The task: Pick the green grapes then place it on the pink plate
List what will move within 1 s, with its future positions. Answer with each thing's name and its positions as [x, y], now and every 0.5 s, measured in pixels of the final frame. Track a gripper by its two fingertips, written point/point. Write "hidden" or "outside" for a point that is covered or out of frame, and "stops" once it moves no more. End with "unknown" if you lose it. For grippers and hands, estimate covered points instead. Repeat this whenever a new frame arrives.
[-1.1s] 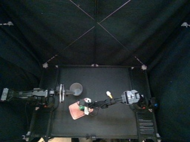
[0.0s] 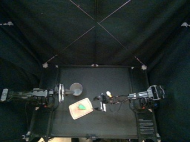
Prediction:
right gripper: [92, 100]/[92, 109] [99, 96]/[100, 104] [102, 95]/[104, 103]

